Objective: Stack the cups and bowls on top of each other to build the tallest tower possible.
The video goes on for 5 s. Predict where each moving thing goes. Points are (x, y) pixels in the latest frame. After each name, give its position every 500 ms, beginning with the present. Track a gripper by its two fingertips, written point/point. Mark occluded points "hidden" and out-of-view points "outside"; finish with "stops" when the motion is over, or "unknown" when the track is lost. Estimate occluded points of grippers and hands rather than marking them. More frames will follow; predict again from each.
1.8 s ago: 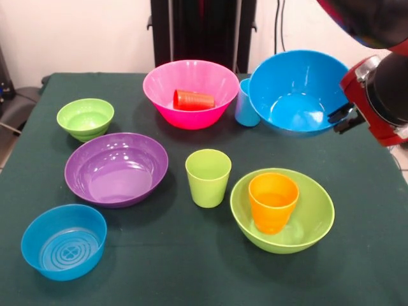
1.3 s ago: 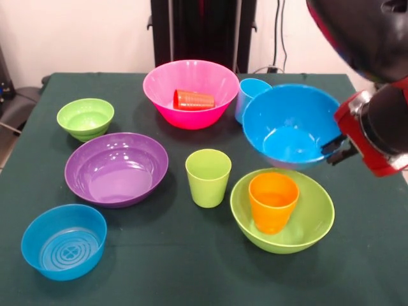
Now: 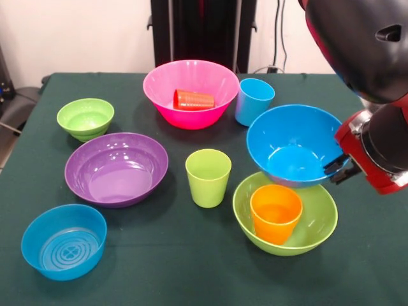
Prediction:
large glossy blue bowl: (297, 146) (302, 143) (307, 142) (316, 124) (320, 107) (305, 104) (279, 110) (290, 127) (316, 159) (316, 184) (306, 192)
large orange cup: (276, 214) (277, 214) (277, 214) (277, 214) (277, 214) (277, 214) (277, 214) (277, 214) (277, 214) (283, 215) (285, 216)
gripper: (330, 180)/(330, 180) (338, 176)/(338, 176) (343, 174)/(343, 174) (352, 160)/(352, 160) (360, 139)/(360, 139) (349, 140)/(349, 140) (318, 145)/(318, 145) (334, 158)/(334, 158) (367, 199)/(367, 199) (362, 228)/(362, 228) (351, 229)/(351, 229)

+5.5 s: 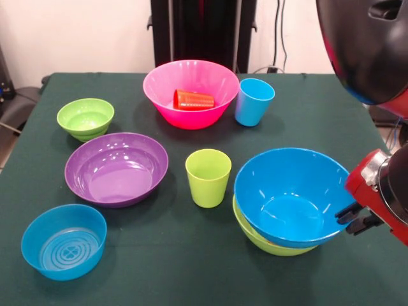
large glossy blue bowl: (295, 198) (296, 187) (298, 176) (300, 173) (282, 161) (289, 156) (299, 149) (308, 146) (306, 145) (299, 146) (296, 155)
gripper: (347, 229)/(347, 229) (349, 219)/(349, 219) (354, 207)/(354, 207) (355, 203)/(355, 203) (334, 188)/(334, 188) (337, 180)/(337, 180) (353, 173)/(353, 173) (364, 168)/(364, 168) (362, 167)/(362, 167) (352, 167)/(352, 167) (350, 174)/(350, 174)

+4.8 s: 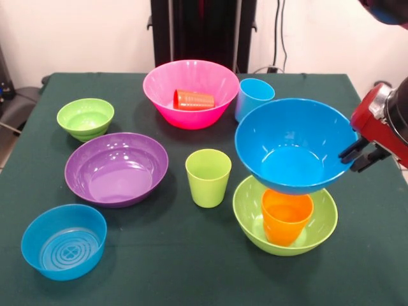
large glossy blue bowl: (297, 146) (293, 168) (298, 183) (294, 177) (282, 169) (278, 170) (276, 170) (273, 166) (280, 166) (290, 168) (296, 161)
large orange cup: (286, 215) (286, 215) (286, 216) (285, 216) (285, 215) (285, 215) (285, 215) (285, 215) (285, 215) (284, 215) (282, 208)
gripper: (350, 168)/(350, 168) (349, 185)/(349, 185) (354, 205)/(354, 205) (348, 193)/(348, 193) (331, 185)/(331, 185) (329, 186)/(329, 186) (326, 185)/(326, 185) (323, 181)/(323, 181) (331, 180)/(331, 180) (339, 180)/(338, 179) (355, 183)/(330, 165)

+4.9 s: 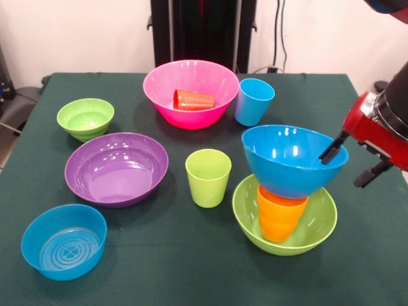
large glossy blue bowl: (295, 161) (298, 161) (298, 161) (298, 161) (303, 161) (348, 171) (355, 174) stops
large orange cup: (282, 208) (281, 207) (281, 207) (281, 207) (283, 209) (272, 201) (276, 197) (266, 202) (271, 203) stops
gripper: (355, 184)/(329, 167) (359, 181)/(333, 163) (360, 180)/(333, 162) (361, 181)/(334, 164) (366, 200)/(337, 183) (360, 214)/(331, 197) (338, 215)/(311, 198) (324, 217)/(296, 199) (285, 249)/(253, 227) (277, 259)/(247, 238) (304, 214)/(279, 196)

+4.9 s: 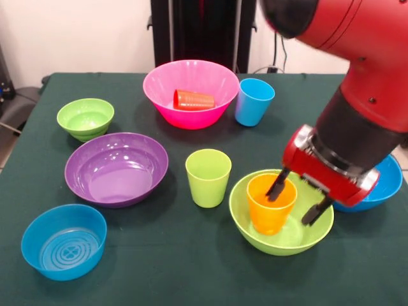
gripper: (302, 222)/(276, 203) (313, 168)/(289, 150) (323, 139)/(298, 120) (335, 124)/(310, 107) (320, 139)/(298, 125) (309, 147)/(287, 134) (311, 155)/(290, 143) (311, 164)/(289, 153) (317, 169)/(295, 158) (319, 177)/(298, 167) (316, 177)/(296, 167)

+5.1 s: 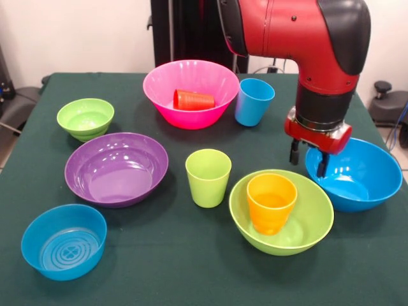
large glossy blue bowl: (354, 175) (354, 175) (354, 175) (354, 175) (364, 176) (376, 177) (397, 177) (405, 177) (407, 179) (398, 186) (384, 189)
gripper: (317, 176)/(298, 167) (331, 174)/(310, 165) (337, 175)/(317, 166) (338, 172)/(318, 164) (333, 168)/(331, 168) (339, 166)/(338, 166) (361, 163)/(361, 163) (382, 160)/(382, 160) (388, 162)/(388, 162) (355, 163)/(355, 163) (340, 162)/(340, 162)

